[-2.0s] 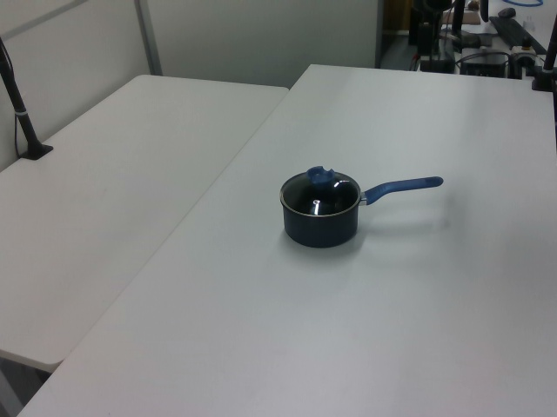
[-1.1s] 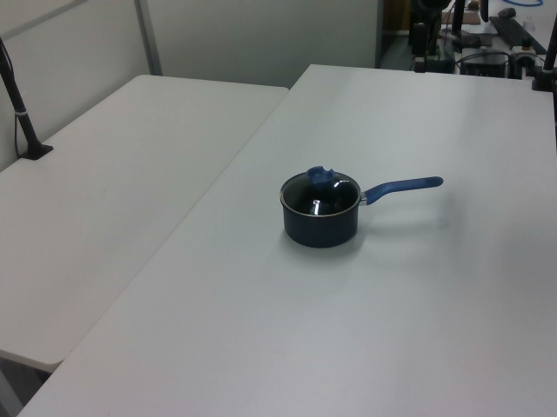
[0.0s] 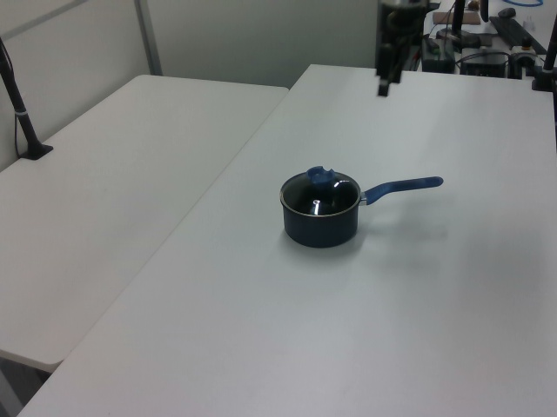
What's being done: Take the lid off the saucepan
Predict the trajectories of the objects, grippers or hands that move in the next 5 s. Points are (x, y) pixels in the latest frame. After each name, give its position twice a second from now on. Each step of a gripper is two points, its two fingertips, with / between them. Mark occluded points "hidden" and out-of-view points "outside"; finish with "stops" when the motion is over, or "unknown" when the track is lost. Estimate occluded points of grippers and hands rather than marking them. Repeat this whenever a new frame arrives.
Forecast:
gripper: (393, 86)/(381, 99) (363, 117)/(354, 132) (346, 157)/(333, 176) (325, 171)/(309, 190) (319, 169)/(303, 190) (315, 159)/(301, 180) (323, 159)/(311, 181) (325, 159)/(313, 181) (325, 159)/(313, 182) (326, 170)/(315, 193) (325, 172)/(315, 193)

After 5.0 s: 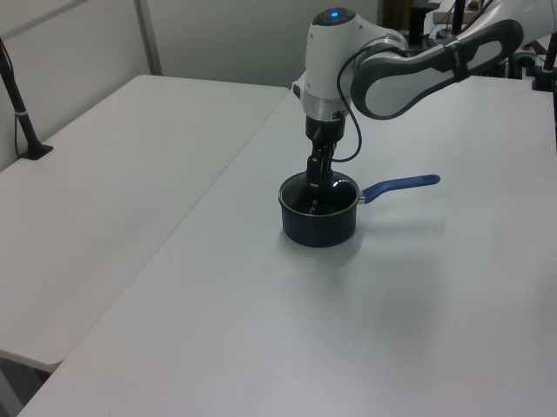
glass lid with blue knob: (319, 192) (319, 190) (322, 184) (325, 180) (331, 179) (337, 181) stops
gripper: (325, 172)/(315, 193) (323, 175)/(316, 191) (326, 169)/(318, 185) (331, 164)/(324, 180) (333, 162)/(326, 178) (340, 159)/(333, 175) (341, 157)/(333, 173) (342, 160)/(334, 177) stops

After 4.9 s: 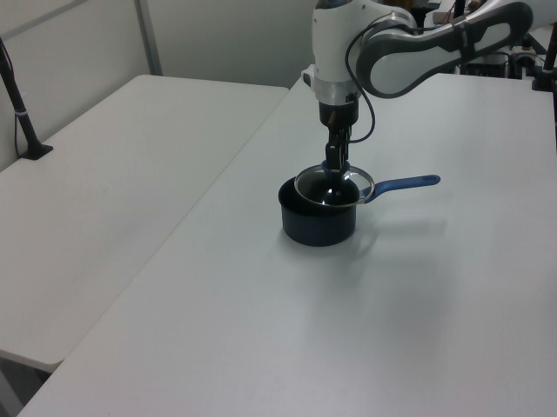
glass lid with blue knob: (335, 183) (334, 182) (333, 182) (332, 183) (332, 182) (333, 174) (341, 176) (358, 185) (374, 196) (388, 209) (399, 222)
gripper: (343, 161)/(337, 179) (343, 162)/(337, 180) (343, 163)/(338, 180) (342, 165)/(337, 181) (340, 165)/(336, 181) (338, 151)/(333, 167) (346, 157)/(342, 173) (369, 161)/(368, 178) (380, 179)/(381, 197) (394, 188)/(397, 207) (402, 198)/(405, 217)

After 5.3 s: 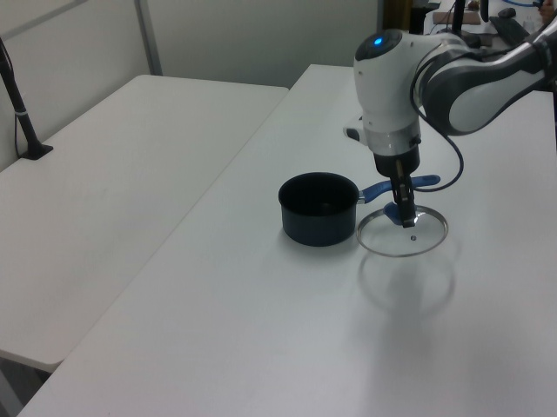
glass lid with blue knob: (402, 229) (398, 245) (400, 252) (401, 259) (401, 260) (397, 263) stops
gripper: (404, 207)/(408, 226) (400, 223)/(404, 243) (401, 229)/(405, 249) (403, 236)/(408, 257) (403, 237)/(408, 258) (403, 241)/(408, 261) (397, 239)/(404, 268) (389, 218)/(393, 250) (394, 171)/(393, 200) (401, 132)/(396, 159) (416, 103)/(410, 127)

